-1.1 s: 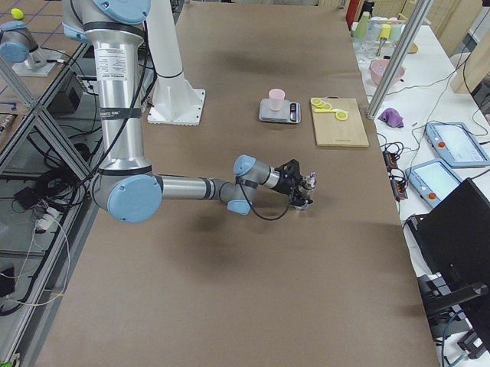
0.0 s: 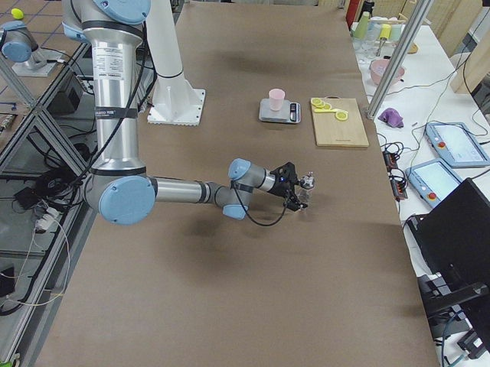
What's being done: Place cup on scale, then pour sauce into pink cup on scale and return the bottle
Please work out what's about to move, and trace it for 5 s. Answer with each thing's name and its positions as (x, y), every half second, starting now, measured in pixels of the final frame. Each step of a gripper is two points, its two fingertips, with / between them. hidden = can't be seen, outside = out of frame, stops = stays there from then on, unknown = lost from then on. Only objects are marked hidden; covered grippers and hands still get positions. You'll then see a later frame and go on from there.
robot's right gripper: (305, 187)/(307, 206) (296, 182)/(298, 202) (283, 172)/(285, 193) (280, 154)/(283, 175) (293, 148)/(296, 170) (307, 160)/(311, 183) (303, 208)/(307, 234) (294, 228)/(297, 253) (283, 217)/(285, 242) (269, 223)/(272, 249) (267, 226)/(268, 252)

